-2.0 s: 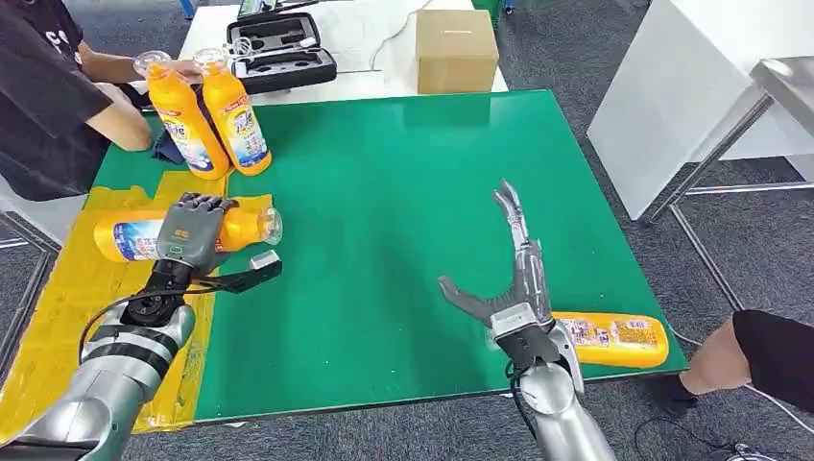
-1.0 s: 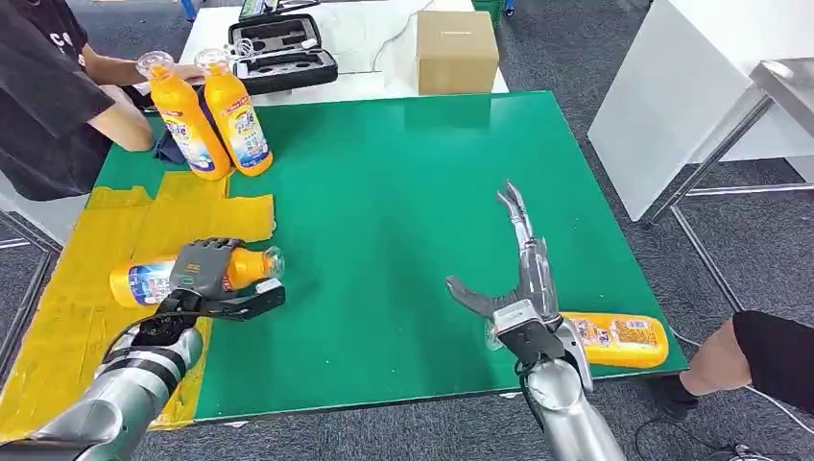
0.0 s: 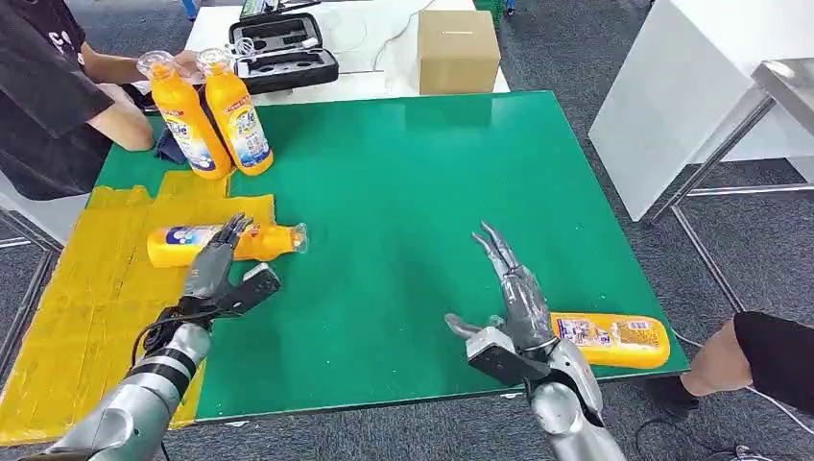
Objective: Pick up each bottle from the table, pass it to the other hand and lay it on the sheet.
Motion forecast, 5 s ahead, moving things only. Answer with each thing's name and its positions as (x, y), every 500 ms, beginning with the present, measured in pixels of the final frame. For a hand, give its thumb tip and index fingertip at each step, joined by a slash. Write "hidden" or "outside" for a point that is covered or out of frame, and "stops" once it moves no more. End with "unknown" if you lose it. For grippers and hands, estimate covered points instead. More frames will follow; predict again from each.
orange detergent bottle: (224, 243) (228, 252) (228, 252) (228, 252) (233, 255) (233, 255) (223, 255) (101, 172) (121, 144) stops
orange detergent bottle: (582, 339) (582, 339) (582, 339) (582, 339) (619, 354) (619, 354) (619, 354) (619, 354) (619, 354) (618, 353) (612, 354)
left robot hand: (261, 264)/(252, 219) (263, 265)/(251, 215) (263, 265)/(251, 215) (263, 265)/(251, 215) (290, 303)/(253, 225) (292, 304)/(255, 224) (294, 305)/(258, 225) stops
right robot hand: (446, 316)/(473, 234) (452, 334)/(474, 251) (452, 334)/(476, 252) (452, 334)/(476, 252) (678, 379)/(692, 325) (694, 389)/(707, 331) (697, 391)/(710, 333) (658, 380)/(673, 321) (626, 373)/(640, 321) (622, 372)/(637, 318) (618, 374)/(633, 326)
human hand on the left: outside outside (107, 92)/(120, 89) (92, 117)/(86, 125) (130, 148)/(142, 160) (92, 82)/(98, 91) (160, 192)/(159, 229) (129, 175)/(149, 202) (140, 172)/(168, 192) (122, 71)/(132, 80) (117, 97)/(130, 106)
human hand on the right: (191, 71)/(203, 61) (192, 75)/(207, 67) (192, 76)/(207, 70) (192, 73)/(207, 65) (197, 74)/(212, 65) (197, 74)/(212, 65) (197, 74)/(212, 65) (197, 72)/(212, 63) (197, 71)/(212, 62) (197, 71)/(212, 62) (200, 82)/(214, 75)

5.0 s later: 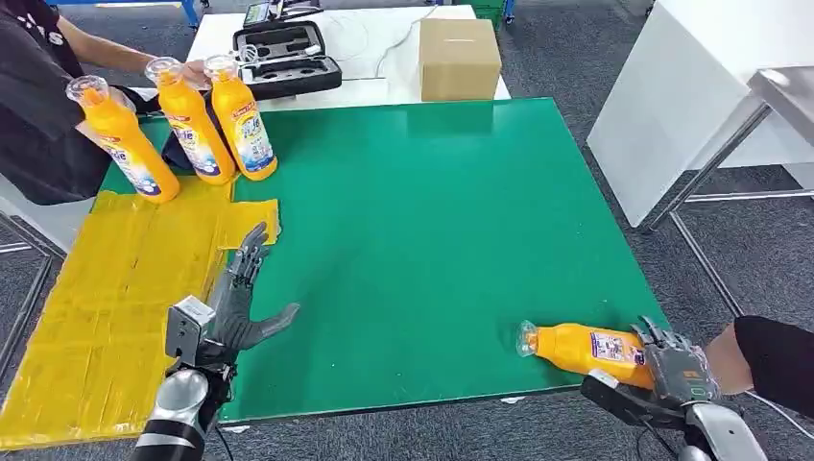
orange detergent bottle: (126, 143) (106, 150) (94, 154) (100, 148) (112, 140) stops
orange detergent bottle: (612, 354) (586, 346) (566, 339) (536, 310) (488, 266) (454, 252) (407, 243) (359, 242) (338, 244) (318, 245) (299, 245)
left robot hand: (299, 304)/(265, 223) (306, 318)/(272, 234) (310, 326)/(277, 240) (314, 321)/(284, 235) (331, 315)/(307, 227) (354, 311)/(337, 222) (372, 306)/(352, 223) (373, 299)/(341, 228) (356, 294)/(325, 225) (341, 287)/(307, 223) (330, 268)/(283, 225)
right robot hand: (618, 374)/(633, 326) (595, 371)/(611, 324) (578, 368)/(594, 322) (547, 342)/(562, 293) (488, 300)/(510, 248) (441, 284)/(478, 242) (394, 283)/(432, 242) (357, 298)/(385, 249) (337, 303)/(367, 250) (320, 313)/(353, 253) (320, 341)/(348, 262)
human hand on the right: (200, 82)/(214, 75) (181, 89)/(196, 82) (170, 93)/(185, 87) (176, 88)/(192, 81) (187, 80)/(202, 74) (188, 80)/(203, 74) (188, 80)/(203, 74) (188, 79)/(203, 72) (187, 75)/(203, 66) stops

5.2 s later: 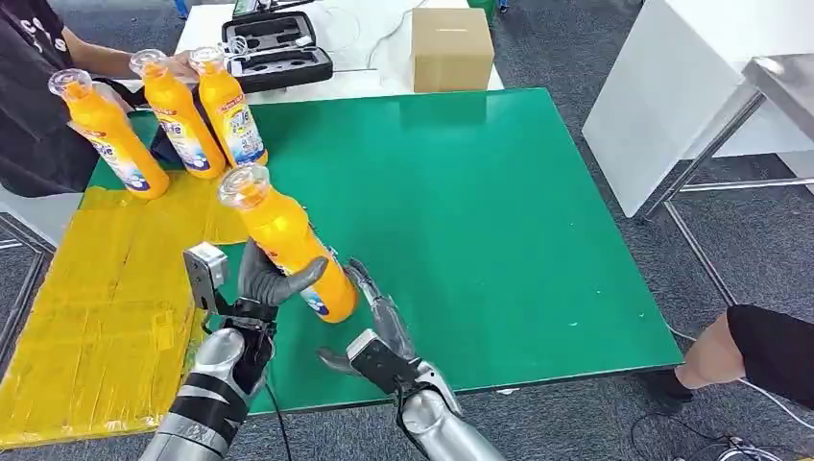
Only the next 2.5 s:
orange detergent bottle: (291, 246) (258, 238) (214, 259) (187, 272) (193, 264) (198, 261)
left robot hand: (326, 261)/(273, 225) (295, 256)/(232, 216) (244, 268)/(218, 231) (213, 275)/(217, 243) (219, 269)/(225, 236) (224, 269)/(230, 228)
right robot hand: (319, 353)/(346, 266) (362, 347)/(399, 261) (395, 330)/(441, 244) (411, 317)/(462, 232) stops

